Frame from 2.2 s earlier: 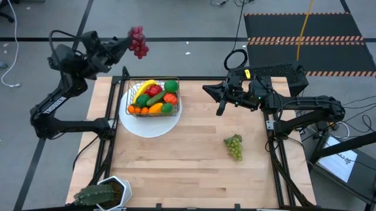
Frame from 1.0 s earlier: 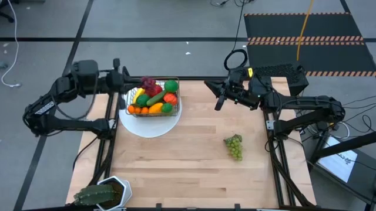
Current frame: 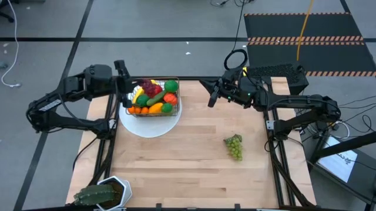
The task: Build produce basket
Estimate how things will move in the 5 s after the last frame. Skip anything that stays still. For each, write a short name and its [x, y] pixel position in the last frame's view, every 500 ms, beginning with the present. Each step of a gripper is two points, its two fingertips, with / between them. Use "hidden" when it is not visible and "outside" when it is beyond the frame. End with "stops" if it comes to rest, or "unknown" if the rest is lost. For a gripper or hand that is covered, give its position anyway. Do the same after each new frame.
red grape bunch: [148, 87] [144, 88] [140, 88] [137, 91] [137, 92] [138, 91] [140, 90] stops
robot's left gripper: [144, 81]/[144, 81] [140, 82]/[140, 83] [135, 81]/[135, 82] [127, 85]/[127, 85] [136, 89]/[136, 89] [145, 79]/[147, 86] [144, 76]/[150, 83] [150, 90]/[154, 94] [157, 109]/[160, 112] [159, 133]/[162, 136] [165, 143]/[167, 147]
robot's right gripper: [200, 80]/[200, 80] [201, 76]/[201, 76] [201, 76]/[201, 76] [200, 79]/[200, 79] [199, 80]/[199, 80] [197, 87]/[197, 87] [195, 107]/[195, 107] [205, 118]/[205, 118] [228, 127]/[229, 127] [233, 136]/[236, 134] [232, 138]/[233, 132]

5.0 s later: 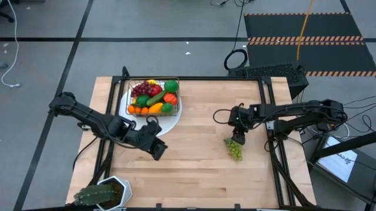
green grape bunch: [234, 147] [234, 148] [234, 149] [234, 151] [235, 152] [235, 152] [236, 152] [226, 146] [217, 141] [213, 124] [217, 111]
robot's left gripper: [165, 143]/[167, 147] [166, 143]/[169, 146] [167, 140]/[170, 143] [167, 140]/[170, 143] [167, 139]/[170, 142] [169, 136]/[171, 140] [169, 136]/[171, 140] [169, 136]/[171, 140] [169, 136]/[171, 140] [174, 137]/[176, 140] [171, 134]/[173, 138]
robot's right gripper: [232, 138]/[233, 132] [230, 139]/[231, 134] [230, 140]/[230, 134] [230, 144]/[231, 138] [228, 144]/[230, 138] [226, 145]/[231, 139] [229, 143]/[231, 142] [227, 142]/[227, 142] [216, 136]/[216, 136] [212, 123]/[212, 123] [221, 94]/[221, 94]

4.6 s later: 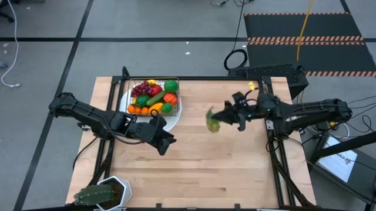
green grape bunch: [213, 120] [219, 108] [221, 106] [222, 111] [221, 115] [219, 116] [211, 108] [199, 98] [187, 99] [181, 86] [164, 93]
robot's left gripper: [174, 137]/[176, 140] [170, 133]/[172, 136] [169, 130]/[171, 134] [169, 129]/[171, 133] [169, 129]/[171, 133] [169, 125]/[172, 129] [160, 112]/[162, 116] [138, 104]/[139, 108] [135, 106]/[136, 110] [128, 102]/[129, 106] [127, 101]/[128, 105]
robot's right gripper: [212, 117]/[212, 117] [223, 92]/[223, 92] [224, 101]/[224, 101] [224, 112]/[224, 112] [226, 120]/[226, 119] [221, 113]/[221, 113] [212, 102]/[212, 101] [198, 91]/[198, 91] [187, 91]/[187, 91] [181, 78]/[181, 78] [161, 80]/[161, 80]

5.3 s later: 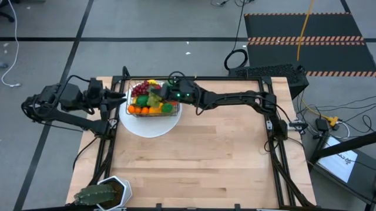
robot's left gripper: [127, 96]/[128, 100] [136, 93]/[138, 98] [135, 77]/[139, 82] [138, 79]/[141, 84] [134, 88]/[135, 93] [132, 99]/[132, 99] [141, 97]/[141, 97] [156, 94]/[156, 94] [163, 91]/[163, 91] stops
robot's right gripper: [153, 89]/[153, 89] [158, 86]/[159, 86] [162, 79]/[165, 78] [163, 79]/[166, 77] [163, 93]/[163, 92] [167, 107]/[167, 107] [185, 117]/[185, 117] [216, 109]/[216, 109] [233, 110]/[233, 110] [233, 115]/[233, 115] [234, 117]/[234, 117]

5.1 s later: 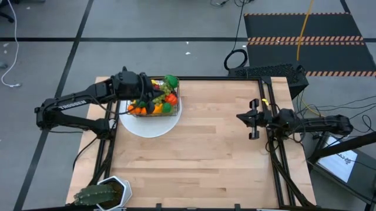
robot's left gripper: [165, 93]/[165, 93] [167, 102]/[167, 102] [167, 102]/[167, 102] [167, 104]/[167, 104] [164, 111]/[164, 111] [155, 122]/[155, 122] [150, 127]/[150, 127] [149, 129]/[149, 129] stops

